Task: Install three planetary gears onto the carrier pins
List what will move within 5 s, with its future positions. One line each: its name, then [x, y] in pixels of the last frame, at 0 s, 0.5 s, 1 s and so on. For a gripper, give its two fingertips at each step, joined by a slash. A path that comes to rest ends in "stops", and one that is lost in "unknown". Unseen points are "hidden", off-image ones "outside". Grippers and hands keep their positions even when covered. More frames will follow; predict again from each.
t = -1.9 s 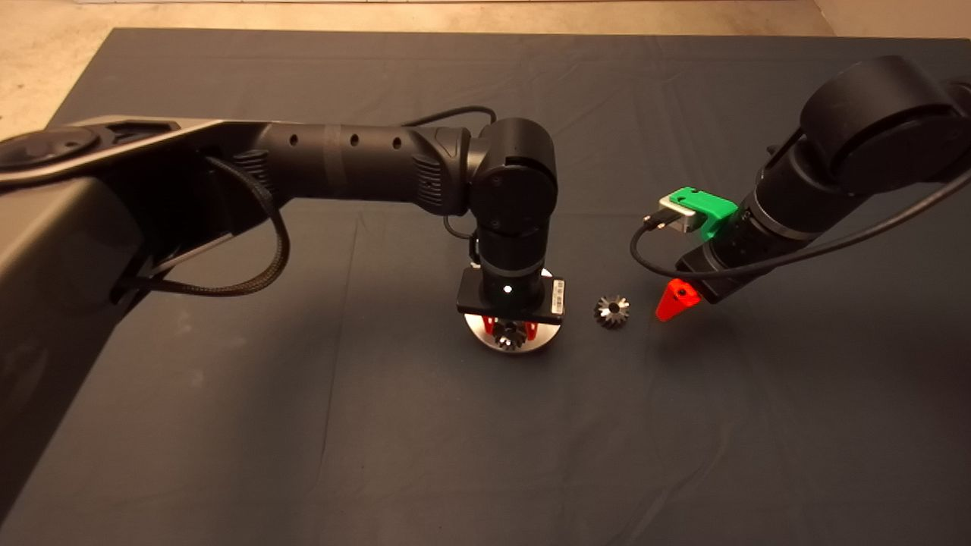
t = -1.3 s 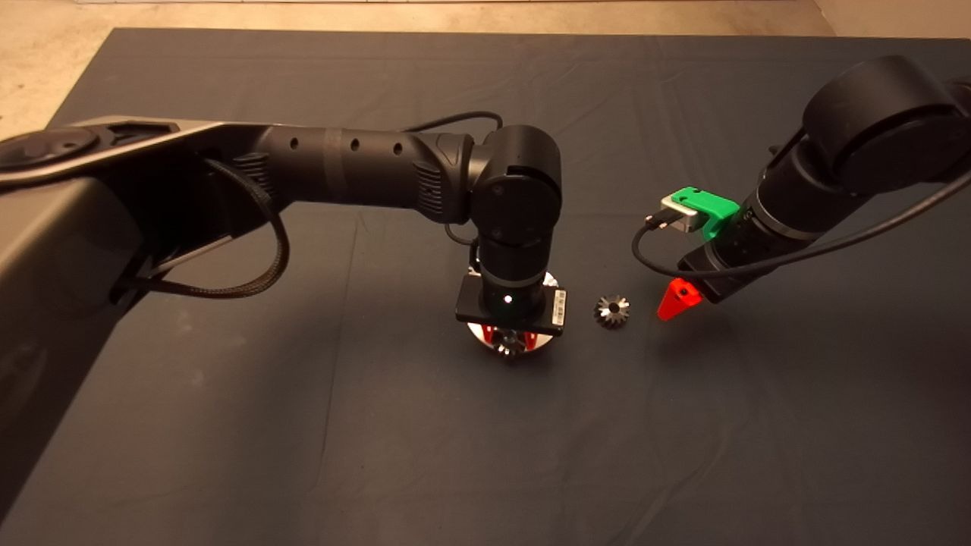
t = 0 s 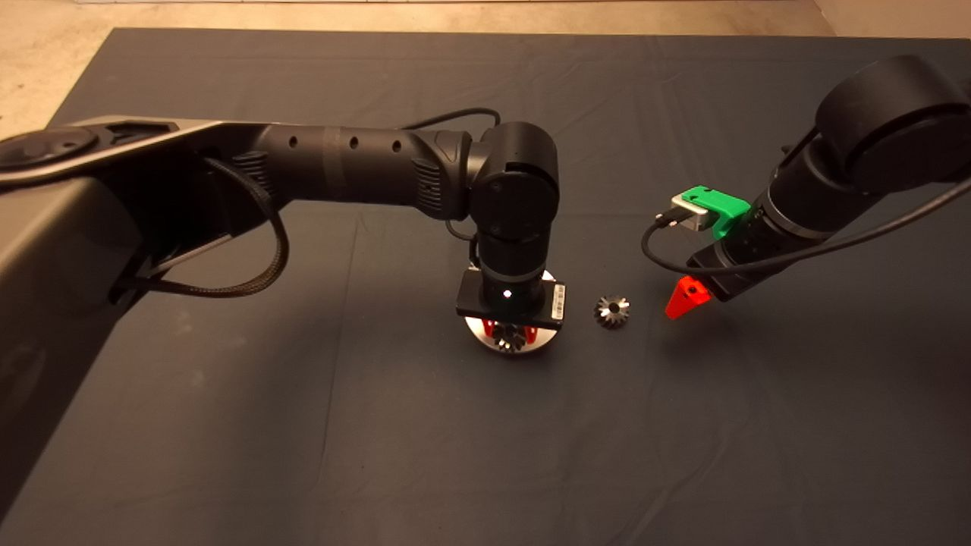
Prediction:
robot's left gripper: [502, 338]/[526, 340] [504, 335]/[528, 338] [503, 335]/[527, 338] [503, 334]/[527, 337] [502, 339]/[526, 341] [502, 339]/[526, 341] [501, 340]/[533, 343] [499, 327]/[544, 333] [411, 361]/[469, 367] [288, 433]/[365, 428] [208, 478]/[293, 462]
robot's right gripper: [676, 313]/[733, 282] [677, 312]/[734, 282] [676, 312]/[734, 282] [677, 312]/[734, 282] [677, 312]/[734, 282] [677, 313]/[734, 282] [677, 313]/[734, 282] [677, 313]/[734, 282] [658, 327]/[713, 295] [624, 324]/[675, 292] [574, 306]/[624, 278]

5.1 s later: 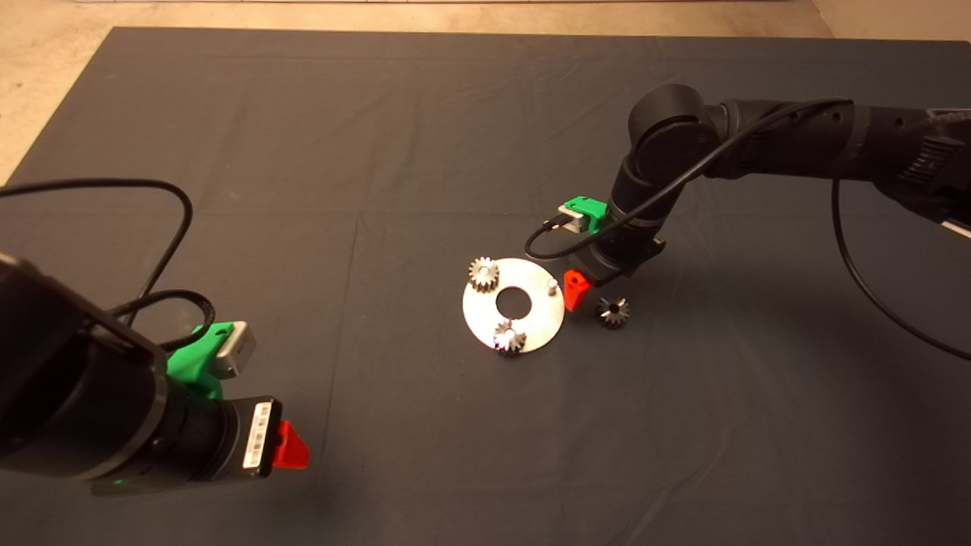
robot's left gripper: [209, 479]/[294, 463] [205, 482]/[291, 467] [194, 483]/[279, 472] [137, 505]/[224, 501] [126, 518]/[213, 519] [121, 527]/[209, 529] [121, 528]/[209, 530] [123, 523]/[208, 529] [125, 513]/[209, 520] [125, 513]/[208, 520] [98, 529]/[186, 531]
robot's right gripper: [573, 305]/[624, 278] [568, 309]/[617, 280] [573, 327]/[616, 290] [593, 334]/[622, 288] [602, 334]/[620, 282] [607, 322]/[621, 272] [607, 321]/[620, 275] [607, 322]/[619, 278] [606, 328]/[617, 287] [605, 332]/[612, 295] [605, 334]/[611, 300]

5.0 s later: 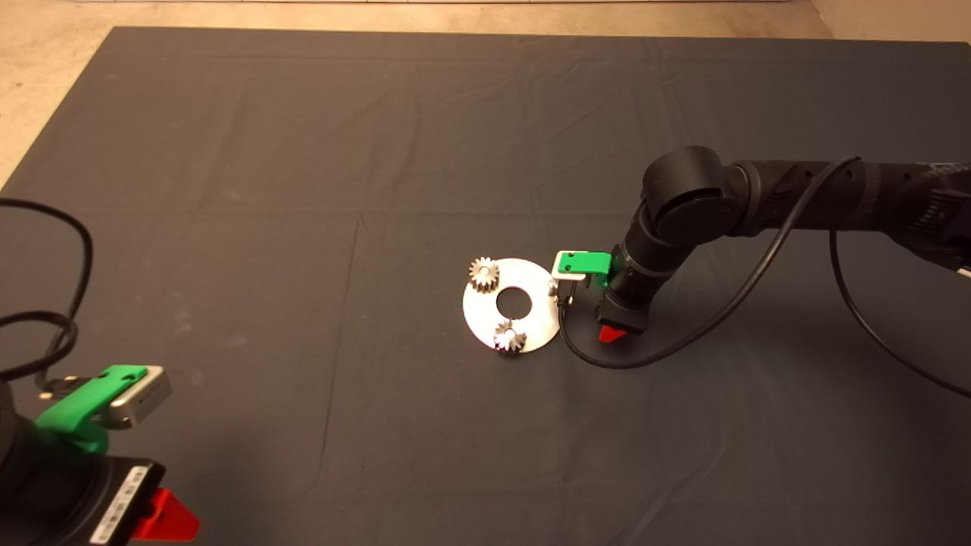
robot's left gripper: [98, 529]/[186, 531] outside outside outside outside outside outside outside outside outside outside
robot's right gripper: [605, 334]/[611, 300] [606, 329]/[612, 301] [607, 325]/[612, 301] [607, 324]/[613, 301] [606, 320]/[613, 299] [607, 294]/[618, 275] [595, 276]/[607, 255] [579, 276]/[591, 256] [557, 277]/[570, 258] [550, 282]/[563, 263] [550, 284]/[563, 266]

